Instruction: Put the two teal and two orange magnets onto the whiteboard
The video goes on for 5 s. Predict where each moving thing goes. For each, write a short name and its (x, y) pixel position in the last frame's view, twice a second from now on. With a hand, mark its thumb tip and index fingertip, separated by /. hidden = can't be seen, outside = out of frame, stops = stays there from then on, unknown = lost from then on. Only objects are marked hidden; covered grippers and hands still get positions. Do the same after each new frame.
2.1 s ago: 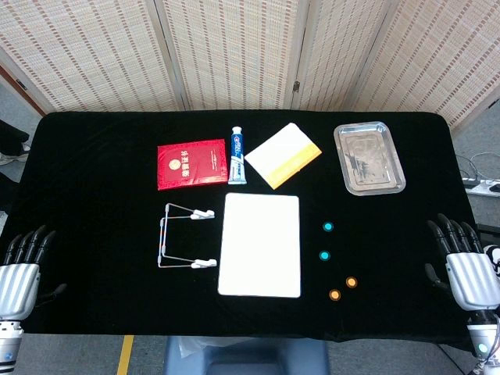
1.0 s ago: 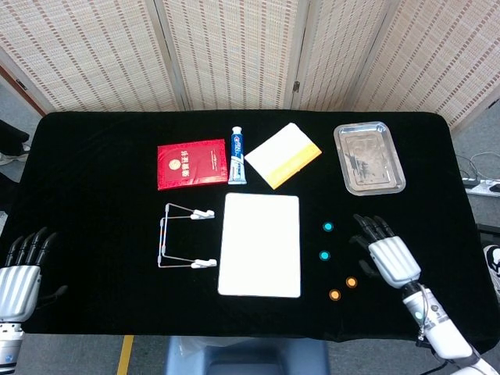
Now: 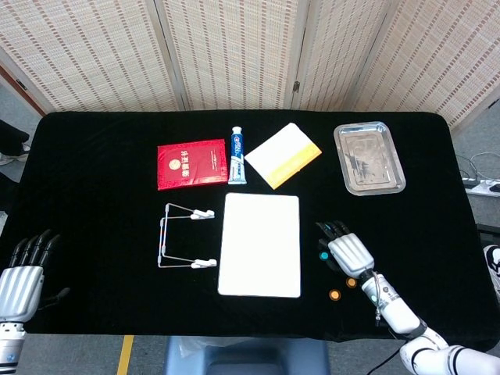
teal round magnet: (324, 255) (324, 255) (310, 258) (284, 264) (257, 272) stops
teal round magnet: (328, 227) (328, 227) (328, 227) (328, 227) (328, 227) (328, 227) (328, 227) (328, 227) (327, 226) (325, 225) (291, 254)
right robot hand: (327, 262)/(320, 247) (327, 261)/(321, 249) (312, 263)/(306, 252) (290, 265)/(277, 249) (270, 266)/(247, 242) (319, 234)/(306, 212) (335, 230)/(327, 213) (332, 232)/(326, 218) (330, 232)/(323, 218) (328, 231)/(321, 218) (296, 260)/(285, 249)

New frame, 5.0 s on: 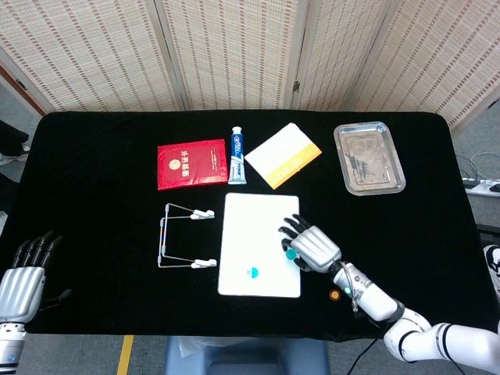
teal round magnet: (291, 254) (273, 272) (270, 275) stops
orange round magnet: hidden (352, 282) (352, 282) (352, 282) (352, 282) (352, 282) (351, 282) (350, 281) (340, 272) (296, 245) (266, 232)
right robot hand: (296, 260)/(285, 249) (278, 277)/(265, 266) (277, 278)/(258, 262) (313, 271)/(298, 254) (350, 280)/(339, 264) (357, 287)/(348, 272) (355, 288)/(347, 275) (353, 287)/(346, 274) (343, 279)/(335, 266) (300, 251)/(291, 240) (271, 237)/(258, 221)

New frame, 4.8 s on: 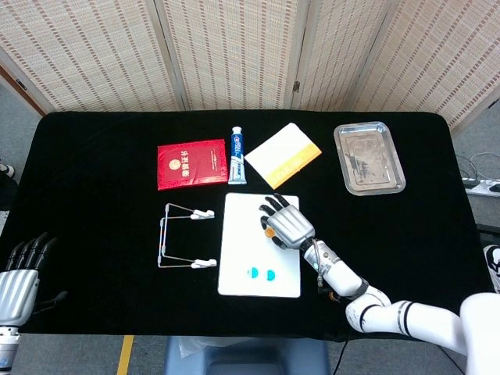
orange round magnet: (270, 232) (260, 233) stops
orange round magnet: (334, 295) (334, 295) (334, 295) (334, 295) (334, 295) (334, 295) (334, 295) (336, 295) (321, 269) (298, 247) (279, 234)
right robot hand: (273, 238)/(264, 227) (267, 236)/(248, 212) (306, 256)/(291, 238) (341, 283)/(327, 268) (347, 297)/(333, 283) (342, 300)/(330, 288) (341, 301)/(328, 288) (341, 301)/(330, 289) (326, 274)/(315, 263) (303, 252)/(293, 241) (284, 240)/(274, 229)

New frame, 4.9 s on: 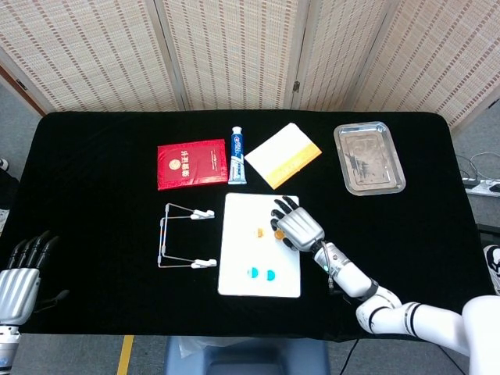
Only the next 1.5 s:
right robot hand: (284, 240)/(274, 229) (280, 238)/(271, 227) (278, 239)/(263, 223) (304, 223)/(288, 197)

